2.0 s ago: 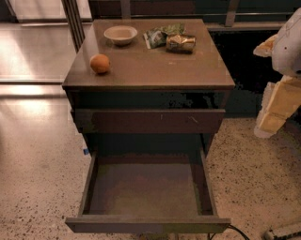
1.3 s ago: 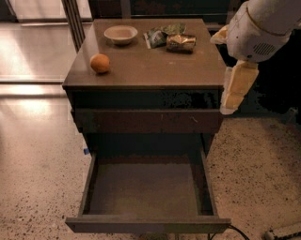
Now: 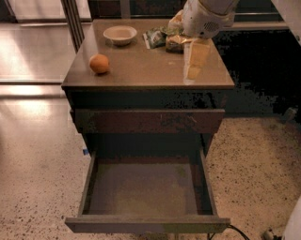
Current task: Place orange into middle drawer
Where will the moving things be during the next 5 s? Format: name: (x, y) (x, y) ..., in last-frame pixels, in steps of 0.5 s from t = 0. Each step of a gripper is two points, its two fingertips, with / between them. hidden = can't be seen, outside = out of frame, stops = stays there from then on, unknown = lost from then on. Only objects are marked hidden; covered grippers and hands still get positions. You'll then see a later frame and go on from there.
robot gripper: (169, 25)/(189, 83) (155, 24)/(175, 78) (141, 22)/(162, 73) (131, 21)/(152, 70) (129, 22)/(150, 71) (125, 24)/(146, 73) (120, 25)/(141, 75) (112, 27)/(135, 76) (95, 33)/(123, 81) (83, 38)/(113, 84) (82, 38)/(111, 84)

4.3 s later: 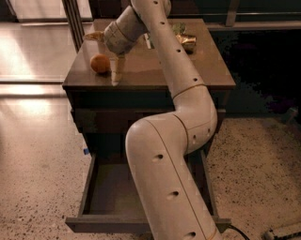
orange: (100, 64) (100, 64) (100, 64) (100, 64) (100, 64) (100, 63) (98, 61) (97, 60) (95, 58) (94, 56) (93, 52)
robot gripper: (84, 37)/(115, 84) (82, 38)/(111, 84) (83, 37)/(111, 82) (85, 34)/(112, 79) (88, 37)/(110, 77) (89, 44)/(105, 73) (91, 51)/(101, 67) (91, 50)/(100, 67) (89, 46)/(97, 65) (88, 44)/(95, 64) (88, 39)/(95, 60)

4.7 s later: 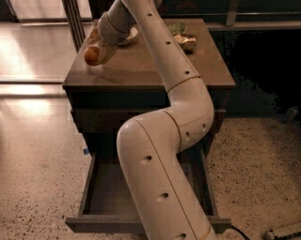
orange: (94, 56) (92, 50) (98, 41) (109, 35) (113, 33) (113, 32) (124, 27) (139, 23) (142, 25) (142, 26) (151, 34)
robot gripper: (88, 44)/(95, 64) (87, 37)/(95, 58) (93, 27)/(104, 49) (106, 21)/(116, 45) (111, 19)/(120, 43) (111, 18)/(119, 42) (123, 12)/(131, 37) (139, 6)/(148, 34) (144, 7)/(152, 35) (144, 9)/(152, 37) (154, 17)/(160, 45)

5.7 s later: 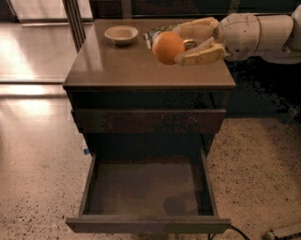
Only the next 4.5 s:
orange: (168, 48) (168, 56) (169, 75) (168, 105) (168, 122) (167, 132) (162, 139) (161, 146) (171, 157) hidden
robot gripper: (174, 31)/(177, 60) (173, 38)/(177, 67) (175, 60)/(178, 87) (173, 89)/(178, 115) (172, 106)/(177, 130) (170, 118)/(175, 139) (165, 126)/(169, 145) (162, 133)/(165, 148) (164, 144)/(165, 148) (164, 144)/(164, 148)

